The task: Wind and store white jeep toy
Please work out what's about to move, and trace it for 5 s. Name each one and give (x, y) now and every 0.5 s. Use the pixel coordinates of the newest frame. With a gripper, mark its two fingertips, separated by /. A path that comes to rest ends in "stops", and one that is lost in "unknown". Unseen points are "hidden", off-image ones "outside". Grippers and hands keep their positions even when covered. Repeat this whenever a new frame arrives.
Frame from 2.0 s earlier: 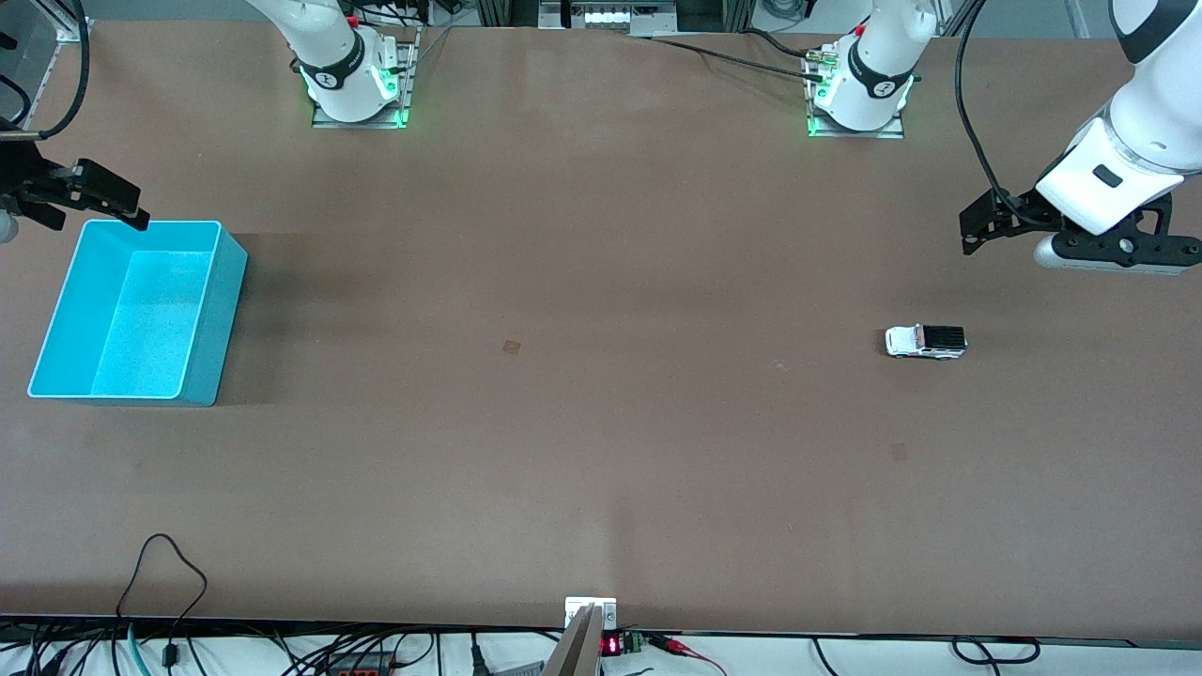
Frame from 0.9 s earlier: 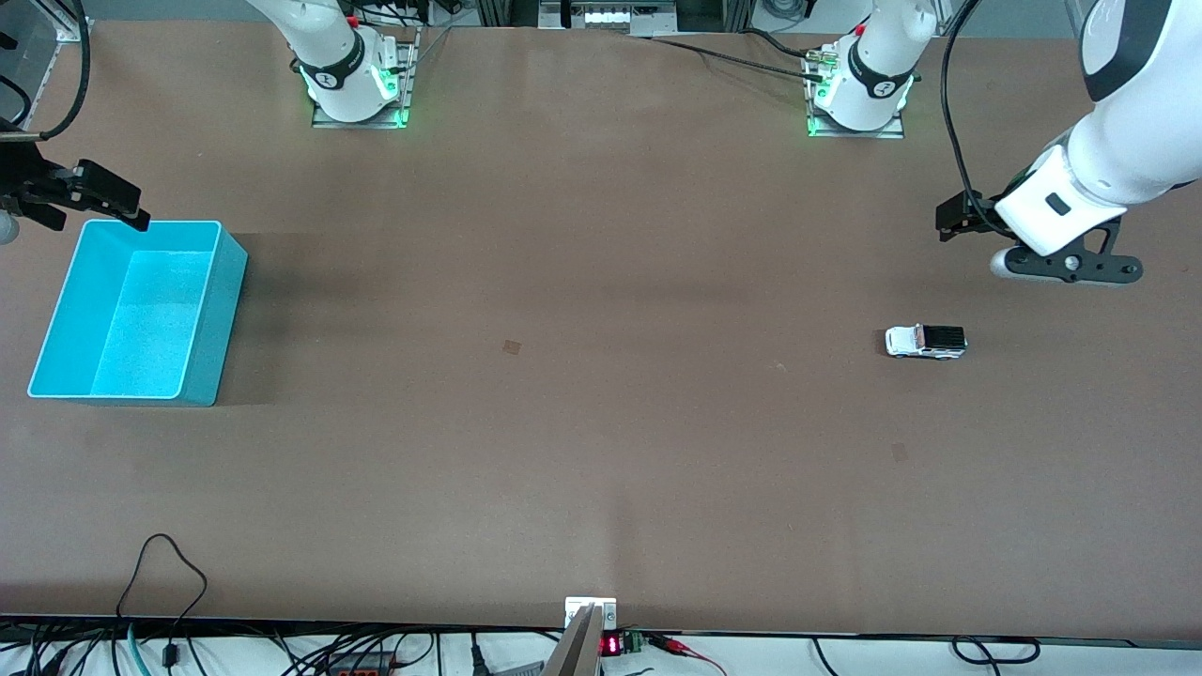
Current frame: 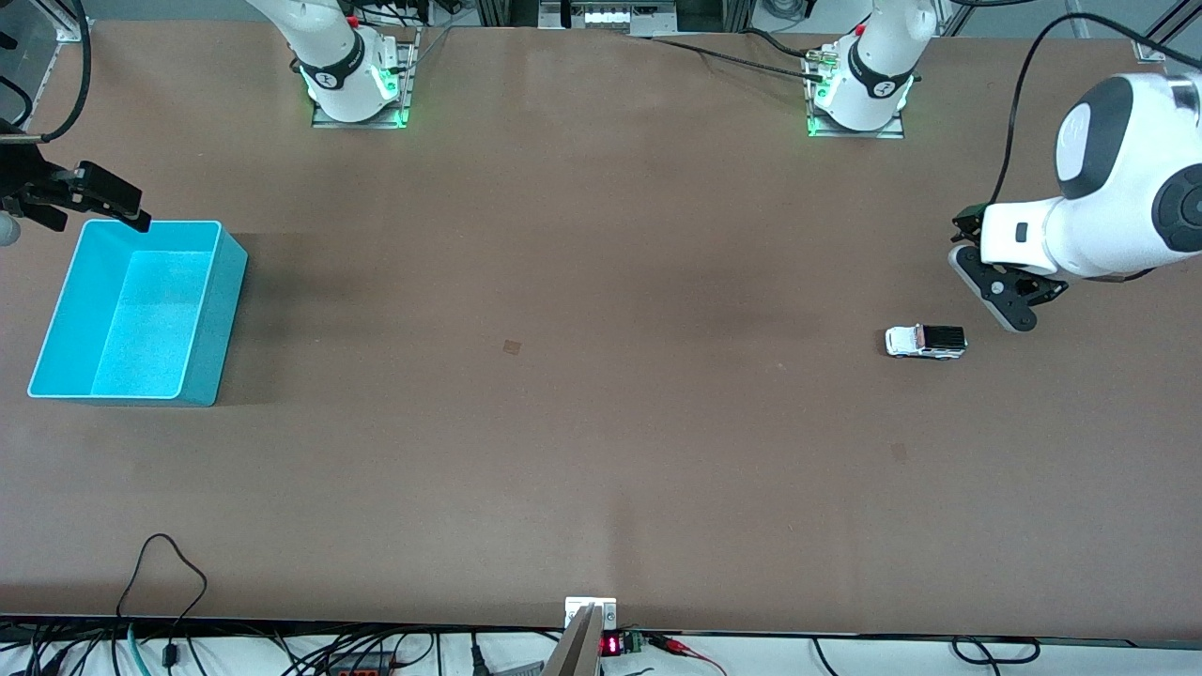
white jeep toy: (926, 342) (926, 342) (926, 342) (926, 342) (926, 342) (926, 342) (935, 341) (976, 339) (1016, 336) (1027, 336) (997, 334)
robot's left gripper: (959, 238)/(999, 284) (947, 275)/(967, 324) (935, 301)/(948, 347) (928, 312)/(940, 358) (925, 318)/(934, 361) (927, 329)/(930, 354) (929, 329)/(932, 353) (975, 328)/(979, 352) (1019, 327)/(1023, 350) (1026, 322)/(1031, 351) (1048, 304)/(1054, 350)

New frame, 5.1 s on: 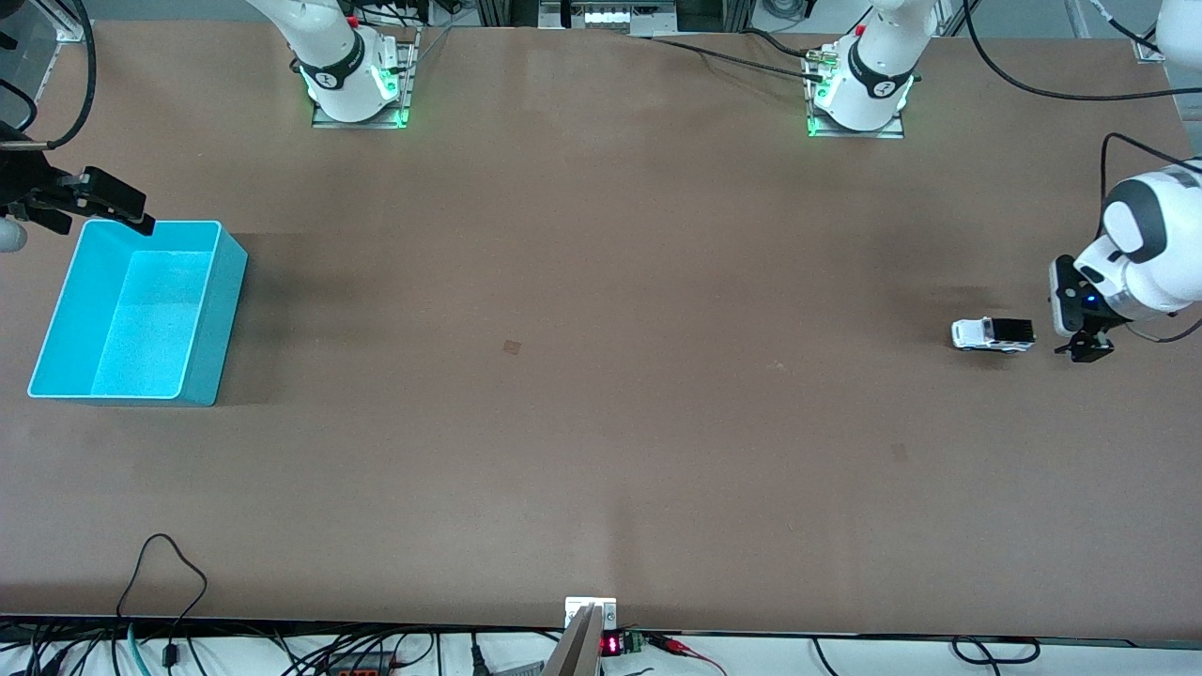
white jeep toy: (994, 334) (903, 330) (803, 325) (681, 317) (560, 309) (454, 303) (391, 299) (372, 297) stops
robot's left gripper: (1053, 301)/(1060, 348) (1062, 281)/(1076, 332) (1047, 272)/(1075, 322) (1005, 259)/(1055, 299) (973, 254)/(1042, 269) (1000, 281)/(1073, 282) (991, 254)/(1065, 260) (992, 250)/(1066, 257) (993, 242)/(1068, 249) stops
robot's right gripper: (72, 227)/(148, 228) (72, 227)/(148, 228) (72, 227)/(148, 228) (72, 227)/(148, 228) (72, 227)/(148, 228) (74, 228)/(150, 229) (75, 227)/(152, 223) (119, 253)/(184, 215) (230, 278)/(278, 230) (307, 306)/(338, 260) (336, 315)/(362, 272)

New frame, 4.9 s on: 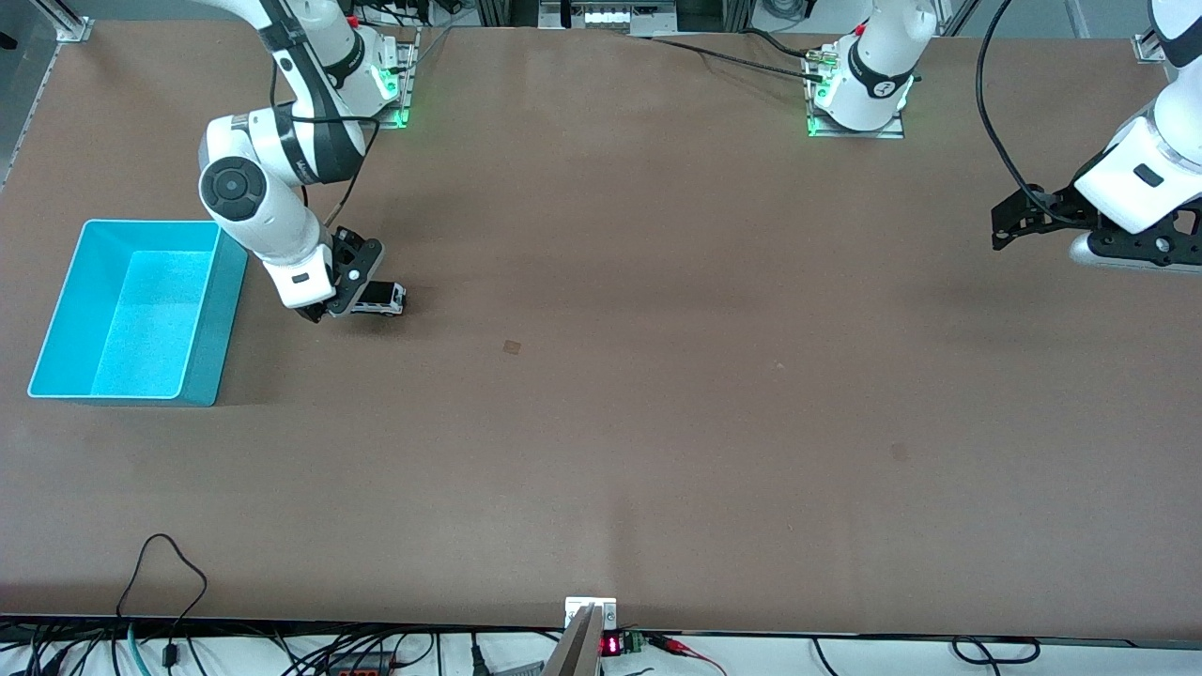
white jeep toy: (370, 297) (370, 297) (370, 297) (348, 311) (274, 319) (182, 309) (131, 291) (149, 293) (168, 295) stops
robot's right gripper: (331, 313)/(358, 270) (352, 318)/(374, 277) (362, 319)/(379, 284) (358, 319)/(371, 296) (261, 331)/(285, 308) (154, 319)/(187, 306) (113, 297)/(146, 295) (138, 295)/(167, 297) (154, 295)/(181, 297) (132, 301)/(183, 303) (81, 317)/(144, 309)

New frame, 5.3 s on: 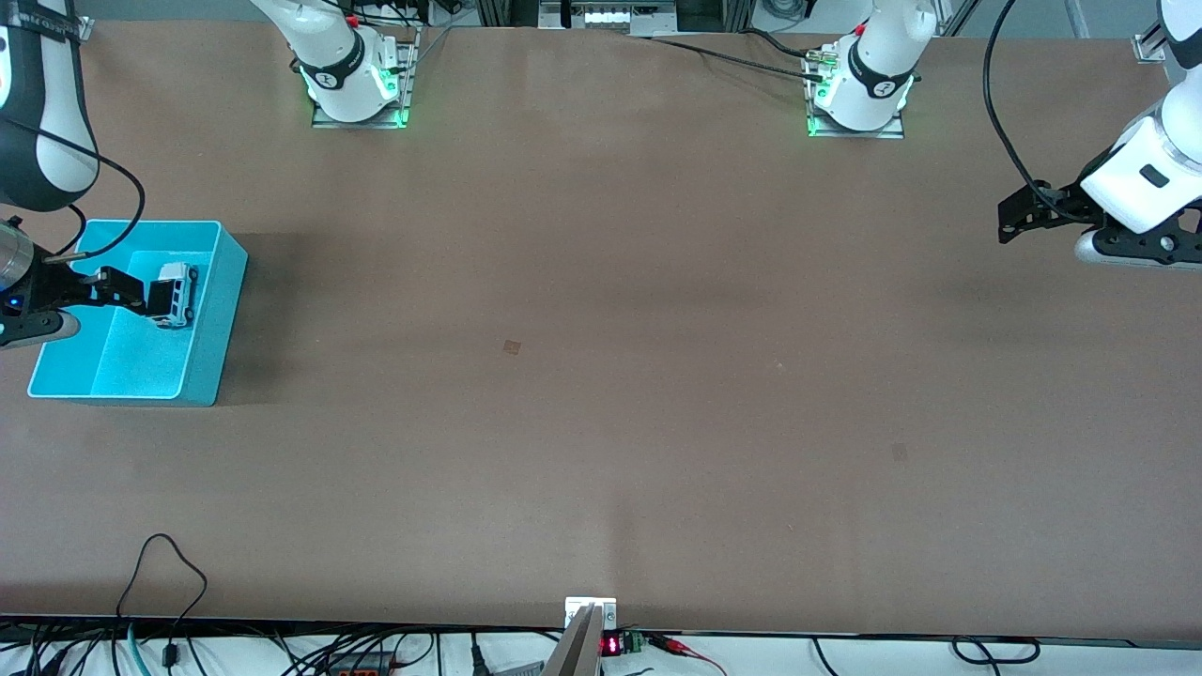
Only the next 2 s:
robot's right gripper: (72, 322)/(140, 310) (87, 321)/(159, 309) (101, 289)/(173, 285) (99, 282)/(174, 276) (86, 265)/(163, 259)

